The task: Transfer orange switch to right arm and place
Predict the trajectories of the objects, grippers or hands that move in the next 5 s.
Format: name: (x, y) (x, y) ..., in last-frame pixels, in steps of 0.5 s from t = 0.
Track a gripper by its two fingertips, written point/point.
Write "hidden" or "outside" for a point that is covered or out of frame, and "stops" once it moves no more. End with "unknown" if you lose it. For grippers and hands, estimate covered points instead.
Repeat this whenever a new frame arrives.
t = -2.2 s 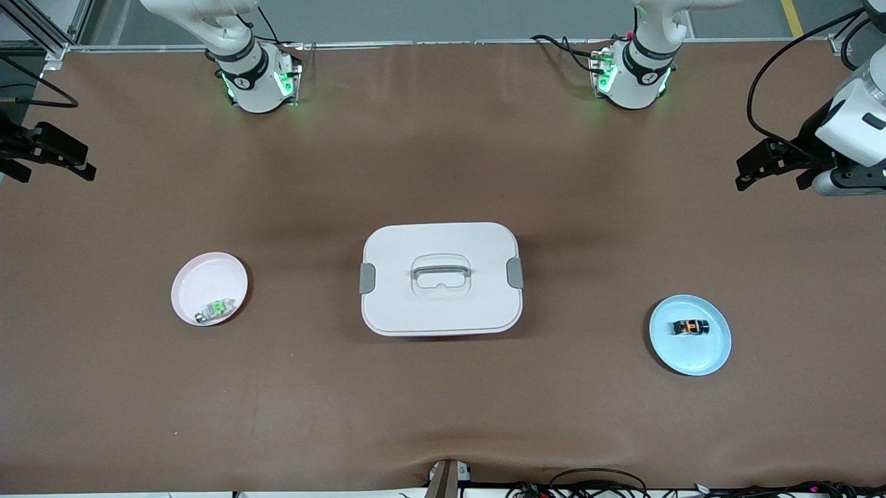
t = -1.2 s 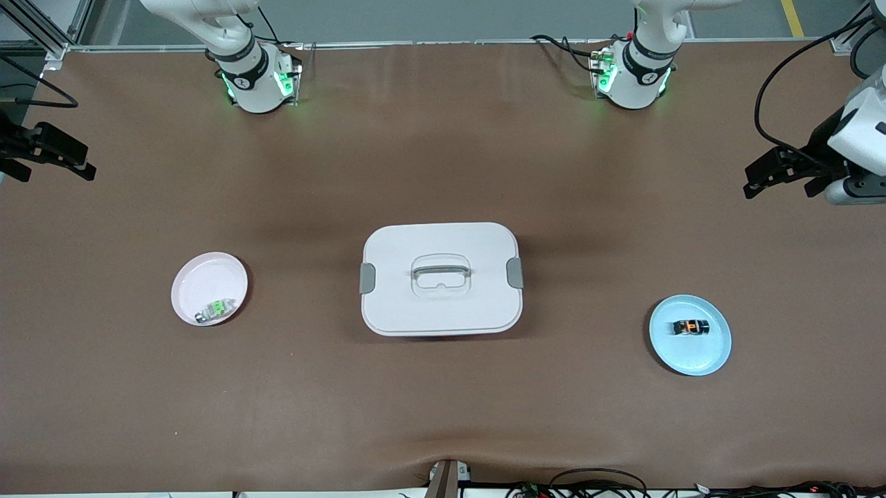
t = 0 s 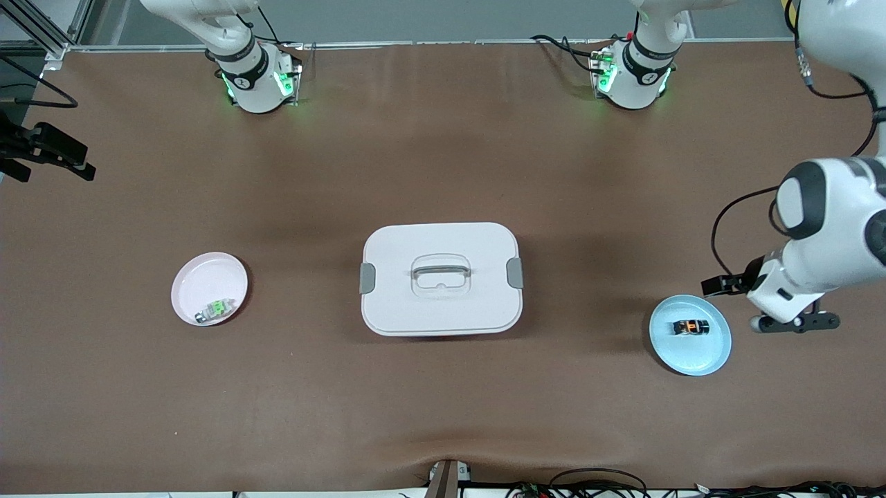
orange and black switch: (691, 326) (691, 326) (691, 326) (691, 326) (691, 326) (691, 326) (691, 326) (691, 326) (691, 326) (692, 314) (693, 301)
robot's left gripper: (708, 293)/(751, 289) (686, 311)/(727, 312) (679, 320)/(718, 323) (672, 323)/(710, 326) (669, 328)/(707, 330) (675, 331)/(712, 332) (672, 332)/(709, 332) (670, 330)/(707, 330) (670, 328)/(702, 327) (671, 329)/(699, 327) (680, 318)/(707, 309)

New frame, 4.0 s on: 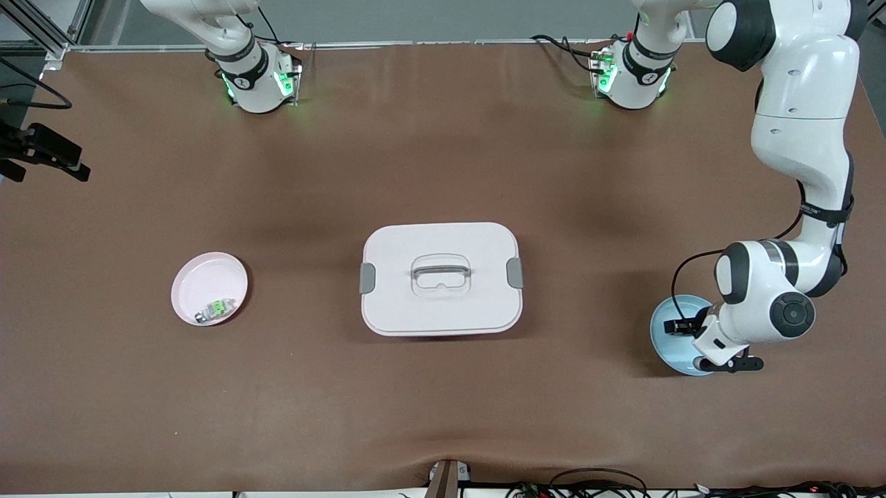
orange and black switch: (691, 326) (692, 314) (693, 301) (694, 288) (637, 273) (579, 258) (487, 253) (432, 243) (415, 234) (400, 227) (392, 222)
robot's left gripper: (670, 328)/(701, 327) (671, 329)/(698, 327) (680, 317)/(708, 308) (682, 291)/(700, 270) (641, 271)/(651, 243) (569, 274)/(575, 239) (480, 268)/(485, 234) (424, 254)/(429, 220) (392, 234)/(398, 203) (389, 236)/(394, 205) (384, 236)/(390, 205)
robot's right gripper: (26, 176)/(86, 176) (26, 176)/(86, 176) (26, 176)/(86, 176) (23, 179)/(83, 179) (34, 199)/(91, 200) (69, 233)/(120, 235) (132, 238)/(173, 234) (199, 216)/(233, 201) (279, 224)/(313, 205) (317, 217)/(346, 202) (351, 213)/(380, 198)

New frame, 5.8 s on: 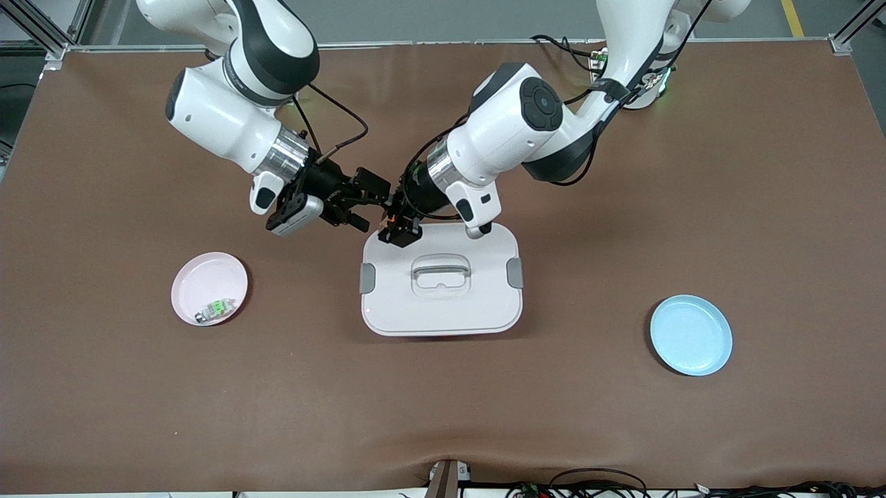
orange and black switch: (389, 221) (389, 221) (389, 221) (389, 222) (389, 223) (384, 227) (352, 240) (290, 237) (234, 242) (203, 251) (193, 263)
robot's left gripper: (382, 237)/(388, 206) (382, 238)/(388, 207) (383, 239)/(388, 208) (385, 242)/(390, 211) (383, 244)/(391, 205) (382, 245)/(392, 205) (427, 272)/(431, 230) (514, 278)/(515, 231) (599, 257)/(612, 210) (687, 243)/(712, 201) (757, 207)/(795, 179)
robot's right gripper: (370, 228)/(400, 213) (370, 229)/(401, 214) (385, 227)/(404, 217) (391, 229)/(405, 222) (394, 231)/(408, 224) (390, 233)/(405, 224) (347, 239)/(362, 228) (279, 238)/(294, 224) (220, 248)/(233, 231) (189, 259)/(199, 241) (186, 271)/(195, 254)

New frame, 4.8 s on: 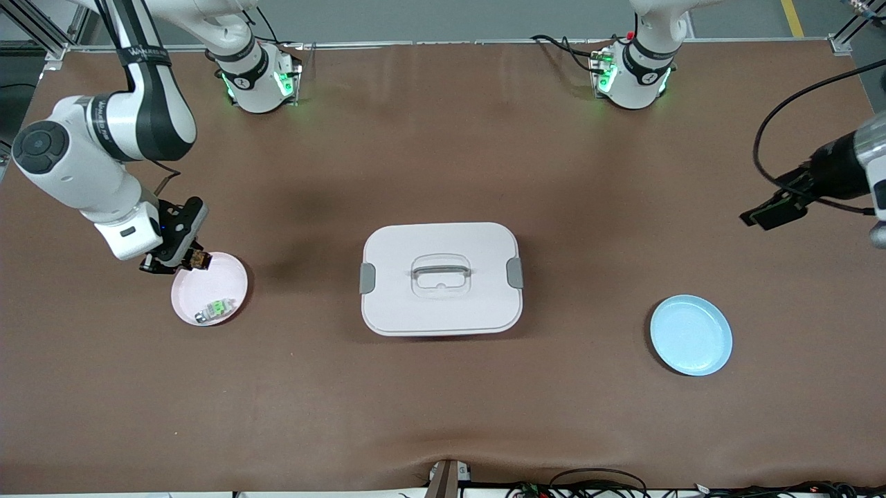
orange and black switch: (195, 259) (189, 270) (184, 281) (191, 282) (201, 282) (205, 283) stops
robot's left gripper: (745, 219)/(779, 185) (754, 194)/(798, 174) (734, 183)/(780, 167) (737, 181)/(787, 173) (757, 182)/(813, 181) (737, 182)/(795, 183) (736, 180)/(796, 182) (734, 180)/(794, 183) (734, 185)/(794, 187) (741, 190)/(801, 191) (751, 196)/(811, 197)
robot's right gripper: (187, 268)/(196, 250) (183, 279)/(191, 262) (175, 290)/(182, 274) (184, 294)/(191, 279) (198, 290)/(204, 275) (202, 291)/(207, 276) (204, 292)/(210, 274) (200, 296)/(214, 263) (196, 286)/(214, 253) (154, 261)/(186, 232) (118, 234)/(161, 217)

